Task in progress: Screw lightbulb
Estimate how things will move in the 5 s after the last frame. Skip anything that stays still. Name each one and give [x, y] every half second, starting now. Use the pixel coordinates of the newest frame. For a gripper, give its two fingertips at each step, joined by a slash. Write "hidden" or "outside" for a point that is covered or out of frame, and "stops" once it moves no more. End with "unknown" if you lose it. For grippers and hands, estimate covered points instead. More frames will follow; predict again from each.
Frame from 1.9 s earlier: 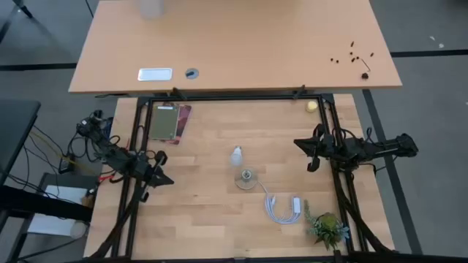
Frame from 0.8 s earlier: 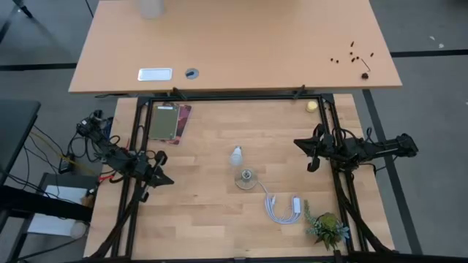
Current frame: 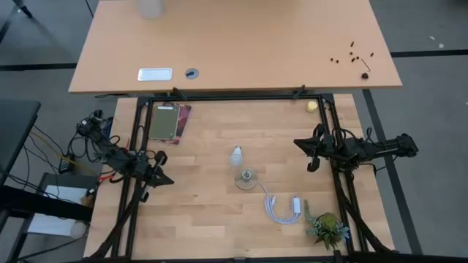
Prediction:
robot's left gripper: [173, 184]/[173, 184] [173, 184]/[173, 184] [174, 177]/[174, 177] [175, 172]/[175, 172] [179, 160]/[180, 165] [181, 163]/[181, 170] [186, 162]/[186, 168] [189, 162]/[189, 168] [194, 157]/[194, 163] [199, 158]/[200, 164] [206, 154]/[208, 160]
robot's right gripper: [294, 141]/[294, 140] [294, 141]/[294, 140] [294, 141]/[294, 140] [294, 141]/[294, 140] [294, 141]/[294, 140] [294, 141]/[294, 140] [299, 135]/[298, 135] [292, 141]/[292, 141] [284, 137]/[284, 136] [277, 146]/[277, 145] [257, 151]/[259, 144]

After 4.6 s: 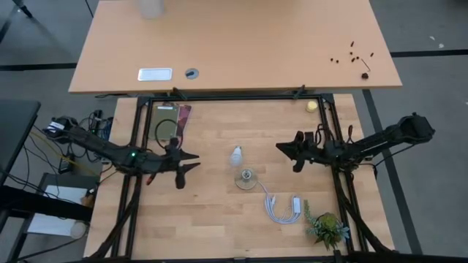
white light bulb: [236, 156] [236, 156] [236, 156] [236, 156] [230, 153] [223, 147] [223, 141] [226, 142] stops
robot's left gripper: [199, 157]/[201, 163] [208, 155]/[210, 161] [220, 161]/[222, 168] [223, 159]/[226, 167] [222, 158]/[225, 165] [214, 148]/[220, 158] [214, 136]/[221, 150] [219, 135]/[224, 150] [221, 136]/[226, 151] [221, 138]/[227, 153] [223, 139]/[229, 153]
robot's right gripper: [276, 144]/[276, 143] [255, 153]/[257, 145] [258, 162]/[260, 153] [249, 161]/[252, 153] [238, 158]/[240, 151] [237, 159]/[238, 151] [239, 158]/[240, 150] [241, 152]/[242, 144] [240, 150]/[242, 143] [240, 145]/[240, 137] [238, 140]/[238, 131]

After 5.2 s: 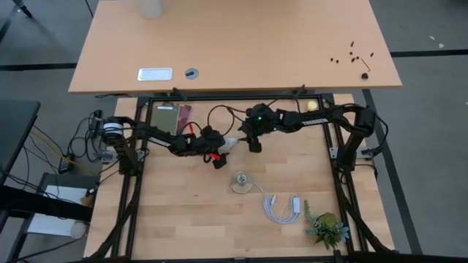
white light bulb: [227, 145] [228, 145] [228, 144] [228, 144] [228, 148] [227, 164] [229, 168] [232, 169] [234, 172] [236, 171] [235, 167]
round lamp socket base: [241, 182] [241, 182] [241, 182] [241, 182] [241, 182] [241, 182] [241, 182] [241, 182] [241, 182] [240, 182] [236, 174]
robot's left gripper: [223, 139]/[230, 153] [226, 137]/[232, 151] [228, 136]/[232, 147] [228, 137]/[232, 148] [227, 141]/[228, 153] [225, 157]/[223, 170] [232, 162]/[229, 175] [238, 161]/[234, 174] [244, 168]/[239, 181] [245, 168]/[241, 181] [241, 158]/[239, 172]
robot's right gripper: [239, 140]/[238, 130] [238, 144]/[238, 136] [238, 147]/[238, 138] [242, 150]/[242, 141] [245, 171]/[244, 160] [243, 174]/[244, 164] [238, 169]/[241, 159] [242, 168]/[244, 157] [247, 186]/[249, 176] [243, 183]/[246, 174] [238, 173]/[241, 164]

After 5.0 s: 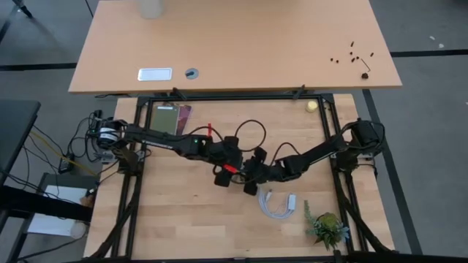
white light bulb: [235, 167] [234, 166] [234, 166] [234, 165] [233, 165] [233, 165] [233, 165] [234, 166] [235, 166] [235, 167] [241, 179]
robot's left gripper: [241, 158]/[239, 172] [240, 157]/[237, 170] [241, 154]/[238, 171] [245, 149]/[242, 167] [234, 158]/[232, 176] [217, 157]/[219, 173] [218, 155]/[221, 170] [223, 156]/[225, 167] [227, 159]/[228, 168] [230, 160]/[231, 169] [232, 159]/[233, 167]
robot's right gripper: [238, 173]/[241, 164] [243, 172]/[246, 162] [244, 172]/[247, 162] [245, 171]/[248, 161] [253, 165]/[256, 154] [243, 162]/[245, 151] [237, 157]/[240, 144] [233, 160]/[235, 147] [233, 160]/[235, 147] [236, 161]/[237, 149] [238, 164]/[239, 149]

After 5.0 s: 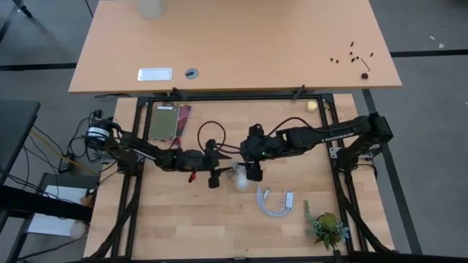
white light bulb: [241, 179] [254, 234] [254, 237] [256, 239] [251, 230] [239, 216] [238, 213] [238, 213] [238, 207] [238, 202] [238, 199]
robot's left gripper: [232, 159]/[233, 167] [227, 196]/[224, 204] [235, 220]/[230, 229] [236, 229]/[231, 237] [239, 224]/[236, 234] [233, 215]/[232, 225] [228, 204]/[229, 215] [226, 201]/[227, 215] [228, 202]/[229, 216] [234, 194]/[234, 208] [237, 193]/[237, 208]
robot's right gripper: [238, 164]/[239, 149] [251, 180]/[253, 166] [258, 218]/[256, 205] [264, 245]/[261, 231] [265, 242]/[261, 229] [253, 225]/[252, 213] [250, 221]/[249, 209] [245, 215]/[243, 204] [245, 210]/[244, 199] [244, 209]/[242, 198] [246, 206]/[245, 198]

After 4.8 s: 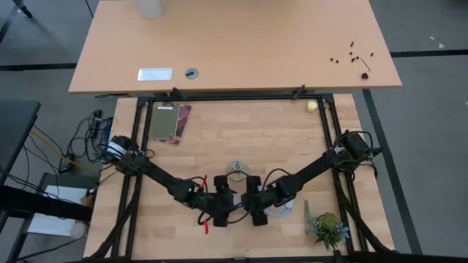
white light bulb: [238, 199] hidden hidden [248, 172] [248, 175] [249, 180] [250, 184] [250, 184] [252, 181] [255, 178] [263, 185]
robot's left gripper: [237, 193]/[237, 207] [237, 195]/[237, 209] [241, 191]/[243, 206] [238, 186]/[242, 201] [245, 172]/[249, 187] [249, 174]/[252, 189] [252, 174]/[255, 185] [247, 174]/[249, 184] [247, 183]/[247, 192] [252, 172]/[251, 181] [252, 152]/[251, 161]
robot's right gripper: [245, 208]/[243, 197] [247, 205]/[246, 200] [248, 192]/[248, 186] [259, 177]/[260, 171] [259, 183]/[259, 177] [252, 183]/[252, 177] [251, 184]/[251, 178] [258, 183]/[258, 176] [264, 193]/[261, 179] [273, 183]/[272, 167] [275, 165]/[278, 149]

